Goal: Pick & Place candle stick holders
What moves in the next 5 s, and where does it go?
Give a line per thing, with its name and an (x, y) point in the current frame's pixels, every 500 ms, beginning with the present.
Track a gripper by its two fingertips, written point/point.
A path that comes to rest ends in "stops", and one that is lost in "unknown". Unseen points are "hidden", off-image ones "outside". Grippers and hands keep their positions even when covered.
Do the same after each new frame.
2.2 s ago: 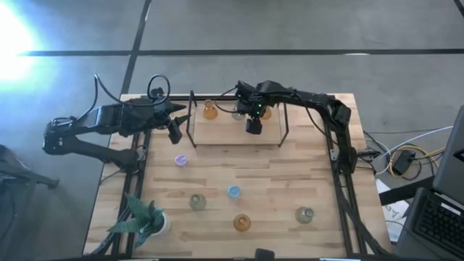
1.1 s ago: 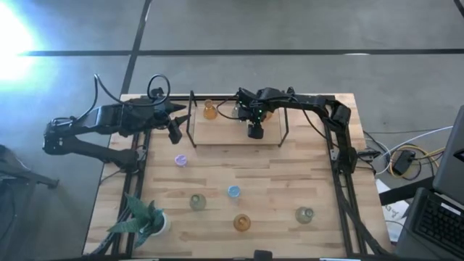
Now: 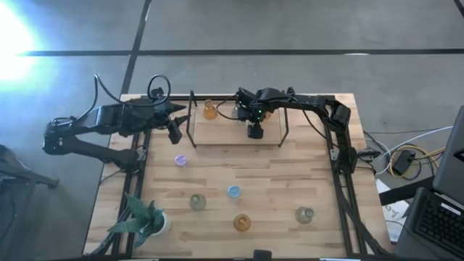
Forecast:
robot's right gripper: (250, 130)/(250, 121) (250, 130)/(250, 120) (250, 129)/(250, 118) (251, 126)/(251, 115) (247, 111)/(247, 102) (251, 103)/(252, 97) (255, 104)/(255, 102) (256, 105)/(256, 103) (256, 104)/(257, 102) (252, 89)/(252, 87) (270, 89)/(270, 88)

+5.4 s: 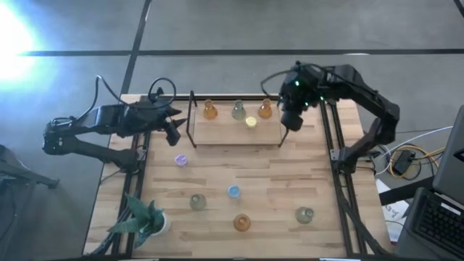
robot's left gripper: (182, 112)/(187, 119) (170, 127)/(175, 133) (180, 141)/(184, 148) (204, 154)/(203, 162) (221, 164)/(218, 172) (229, 169)/(223, 182) (237, 179)/(228, 191) (237, 187)/(227, 197) (236, 189)/(226, 199) (240, 191)/(229, 201) (238, 188)/(230, 197)
robot's right gripper: (283, 110)/(283, 109) (282, 132)/(283, 130) stops

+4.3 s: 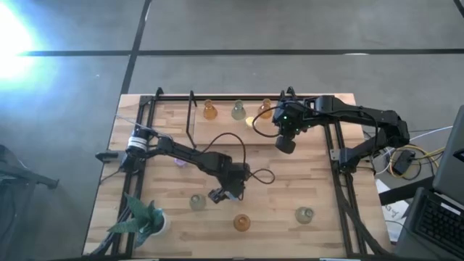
blue candle holder: (233, 191) (233, 191) (233, 179) (239, 143) (238, 125) hidden hidden hidden hidden hidden hidden
robot's left gripper: (240, 190)/(229, 200) (239, 192)/(231, 200) (237, 175)/(231, 185) (241, 141)/(241, 151) (238, 124)/(241, 133) (236, 121)/(242, 128) stops

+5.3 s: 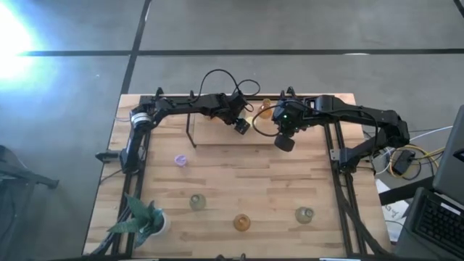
robot's left gripper: (235, 120)/(243, 126) (235, 120)/(243, 126) (235, 119)/(244, 126) (235, 118)/(245, 126) (231, 111)/(241, 120) (214, 113)/(223, 124) (177, 132)/(187, 145) (175, 147)/(183, 160) (176, 150)/(187, 160) (171, 155)/(183, 163) (175, 160)/(186, 168)

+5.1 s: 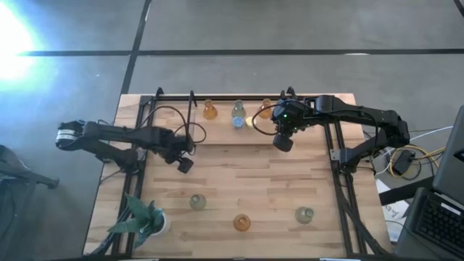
purple candle holder: hidden hidden hidden hidden hidden hidden hidden hidden (204, 133) (213, 125) (218, 125)
robot's left gripper: (175, 160)/(186, 168) (171, 156)/(183, 165) (173, 154)/(184, 163) (177, 158)/(188, 167) (178, 159)/(188, 169) (179, 160)/(187, 167) (176, 161)/(184, 166) (181, 151)/(189, 156) (203, 131)/(210, 138) (214, 122)/(216, 132) (220, 118)/(218, 128)

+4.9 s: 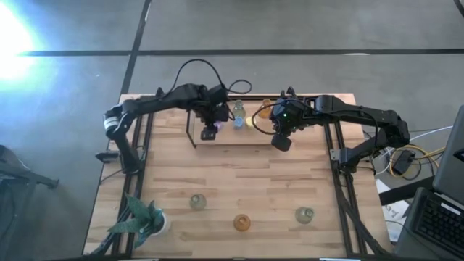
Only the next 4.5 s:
robot's left gripper: (218, 121)/(217, 131) (223, 118)/(222, 127) (223, 117)/(222, 127) (223, 119)/(222, 128) (224, 120)/(222, 129) (224, 119)/(223, 129) (224, 119)/(222, 130) (223, 119)/(222, 131) (224, 119)/(222, 131) (225, 110)/(224, 123)

